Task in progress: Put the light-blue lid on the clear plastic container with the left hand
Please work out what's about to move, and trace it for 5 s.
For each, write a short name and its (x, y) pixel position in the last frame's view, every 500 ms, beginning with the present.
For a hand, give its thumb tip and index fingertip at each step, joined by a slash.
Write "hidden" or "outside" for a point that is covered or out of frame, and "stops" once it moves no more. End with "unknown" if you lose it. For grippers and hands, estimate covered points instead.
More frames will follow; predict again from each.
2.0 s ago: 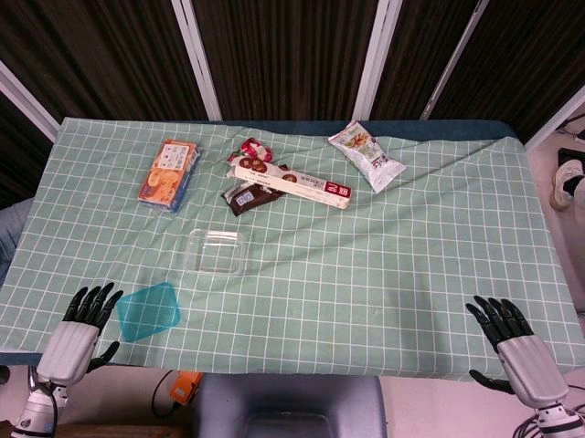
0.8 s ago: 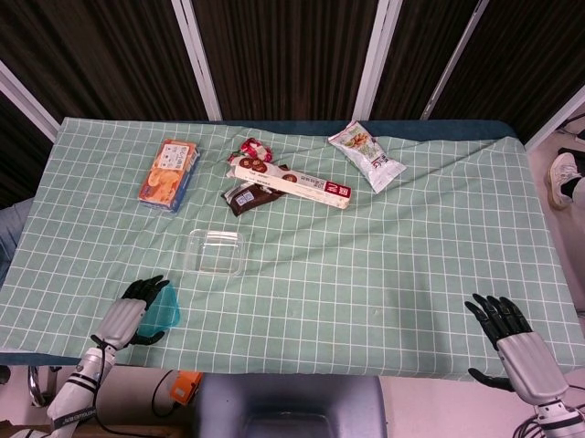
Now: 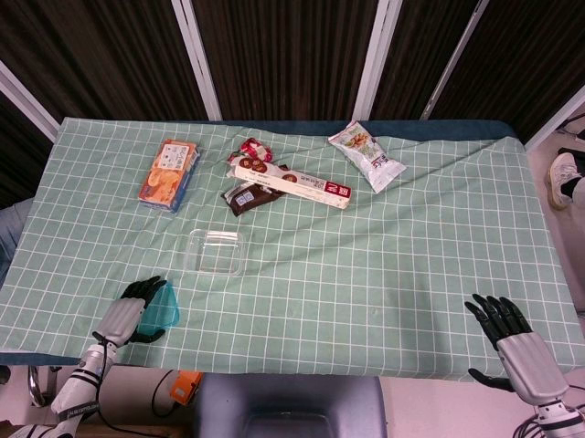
light-blue lid: (147, 310) (144, 309) (133, 306) (143, 273) (188, 254) (201, 255) (208, 250) (213, 251) stops
left robot hand: (164, 330)/(166, 281) (162, 329)/(164, 281) (149, 328)/(150, 274) (156, 301)/(175, 247) (194, 279)/(216, 229) (208, 278)/(229, 229) (217, 275)/(235, 226) (220, 275)/(240, 226) stops

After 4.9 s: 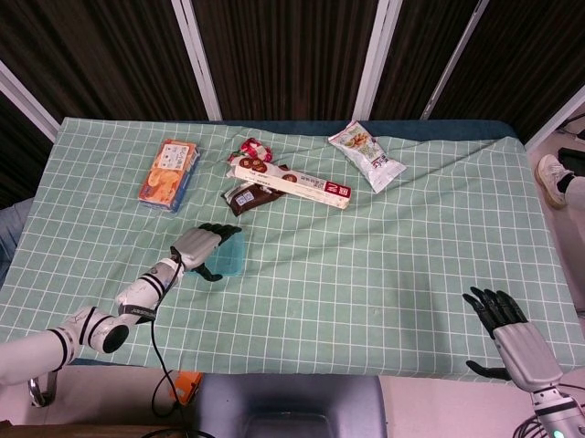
light-blue lid: (214, 253) (210, 251) (206, 250) (203, 249) (204, 247) (205, 245) (205, 245) (205, 245) (204, 245) (204, 245) (208, 249)
left robot hand: (222, 276)/(241, 229) (220, 276)/(238, 227) (215, 275)/(232, 226) (212, 274)/(229, 224) (212, 271)/(229, 222) (198, 272)/(215, 226) (189, 272)/(205, 232) (188, 270)/(205, 233) (189, 267)/(205, 234) stops

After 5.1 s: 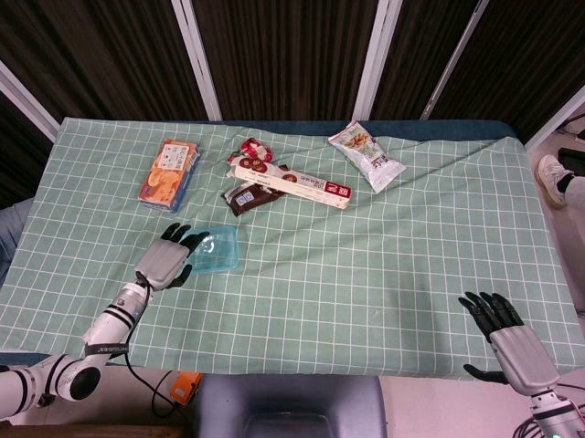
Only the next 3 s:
left robot hand: (190, 265)/(209, 233) (186, 287)/(207, 255) (185, 285)/(205, 253) (185, 284)/(205, 253) (187, 284)/(207, 253) (175, 287)/(192, 252) (155, 293)/(166, 250)

